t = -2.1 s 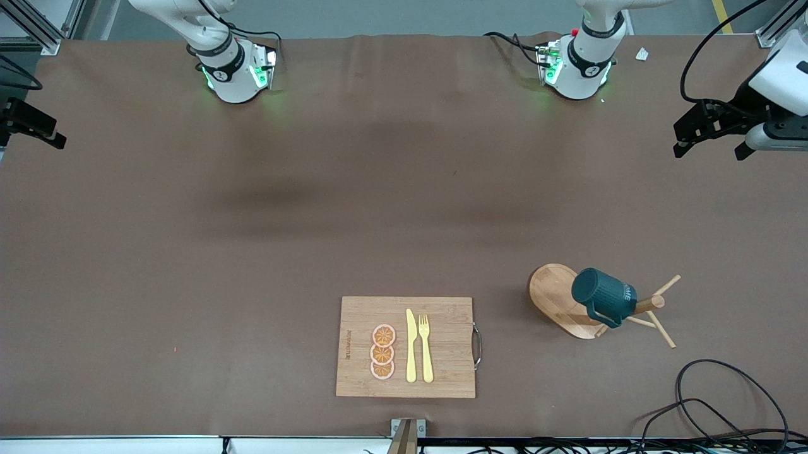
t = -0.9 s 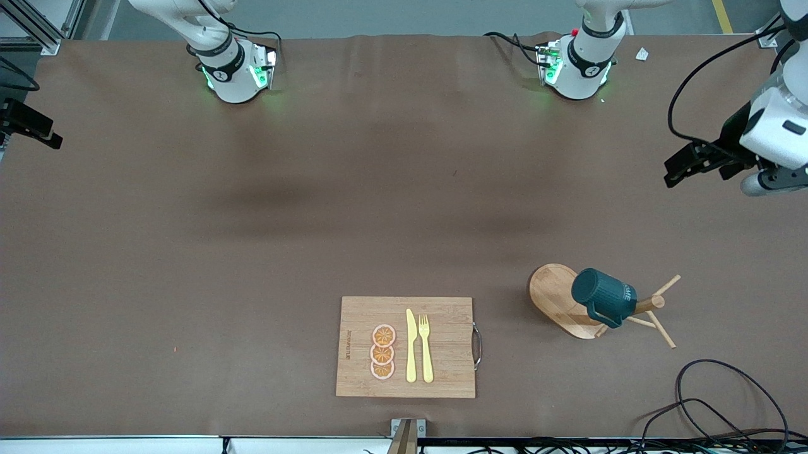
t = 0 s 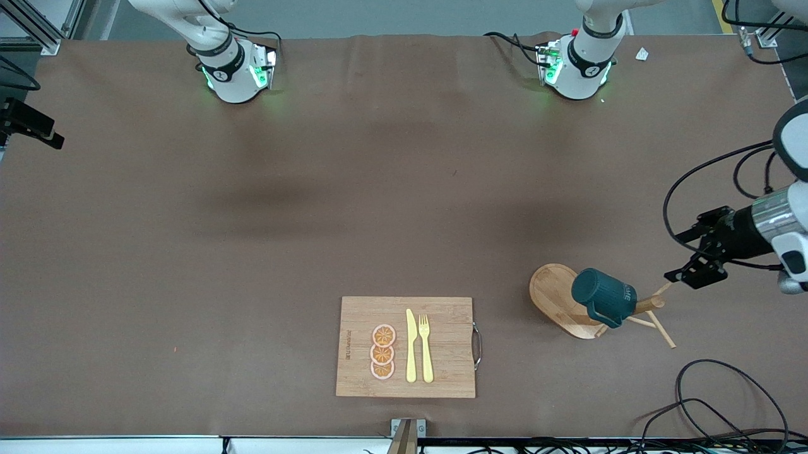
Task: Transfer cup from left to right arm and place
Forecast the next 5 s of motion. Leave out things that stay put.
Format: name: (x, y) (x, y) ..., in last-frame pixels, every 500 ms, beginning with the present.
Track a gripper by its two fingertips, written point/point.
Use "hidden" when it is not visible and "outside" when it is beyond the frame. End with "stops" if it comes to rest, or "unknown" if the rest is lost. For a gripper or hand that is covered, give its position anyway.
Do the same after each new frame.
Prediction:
dark teal cup: (603, 296) (603, 296) (603, 294) (601, 294) (599, 294) (590, 292) (531, 272) (437, 227) (392, 208) (363, 199) (366, 210)
robot's left gripper: (668, 277)/(677, 241) (628, 295)/(636, 258) (614, 304)/(620, 266) (606, 309)/(612, 272) (603, 308)/(608, 276) (598, 314)/(602, 280) (531, 292)/(539, 258) (426, 235)/(452, 213) (366, 199)/(398, 188) (345, 204)/(376, 202) (352, 217)/(382, 216)

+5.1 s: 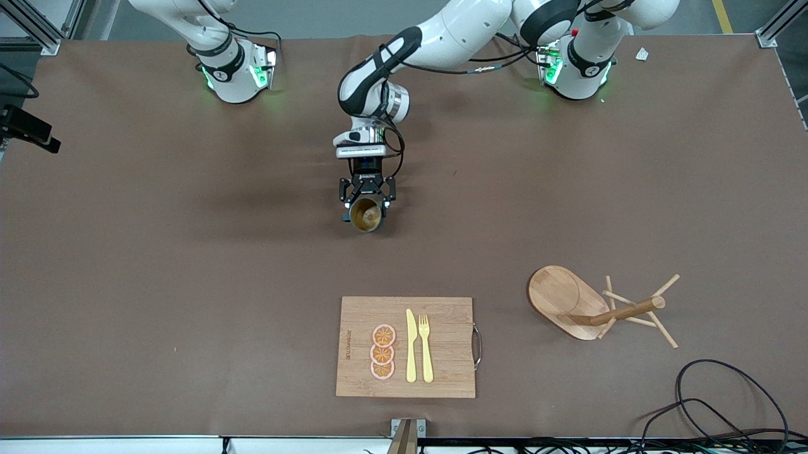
dark teal cup: (366, 212) (370, 212) (370, 212) (370, 212) (370, 212) (370, 212) (370, 212) (369, 212) (362, 219) (355, 226) (318, 236)
robot's left gripper: (353, 218)/(382, 217) (357, 213)/(389, 210) (357, 192)/(388, 181) (364, 185)/(399, 170) (459, 235)/(502, 221) (539, 230)/(585, 210) (586, 213)/(638, 200) (639, 180)/(694, 177) (678, 166)/(733, 171) (709, 157)/(767, 158) (700, 162)/(757, 163)
robot's right gripper: (2, 144)/(56, 148) (8, 176)/(60, 181) (48, 214)/(95, 218) (102, 213)/(143, 229) (201, 203)/(228, 231) (303, 185)/(318, 216) (352, 180)/(362, 210) (355, 189)/(361, 209) (368, 193)/(370, 200) (361, 204)/(361, 205) (315, 221)/(315, 222)

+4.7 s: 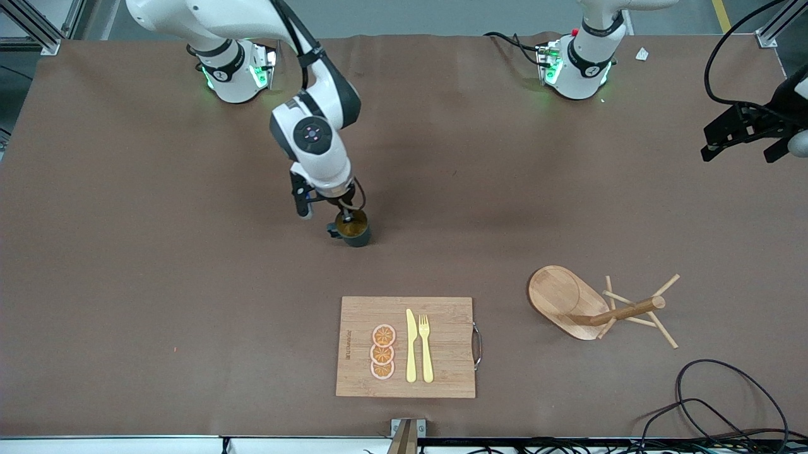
dark teal cup: (352, 228) (299, 238) (242, 234) (194, 230) stops
robot's left gripper: (706, 157)/(764, 158) (703, 161)/(760, 162) (706, 164)/(763, 165) (708, 165)/(766, 165) (709, 165)/(766, 165) (705, 170)/(761, 171) stops
robot's right gripper: (348, 211)/(349, 212) (297, 221)/(297, 222) (234, 219)/(234, 220) (186, 214)/(186, 215) (182, 203)/(185, 217) (161, 191)/(177, 221) (108, 194)/(145, 209) (56, 198)/(104, 199) (26, 187)/(79, 188) (32, 172)/(85, 172) (33, 160)/(85, 159)

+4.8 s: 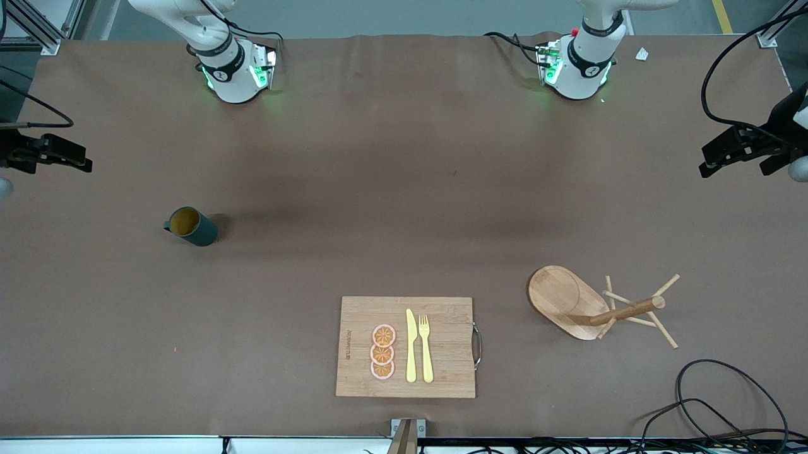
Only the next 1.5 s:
robot's right gripper: (36, 168)/(88, 167) (29, 148)/(82, 148) (26, 141)/(79, 141) (15, 136)/(69, 137)

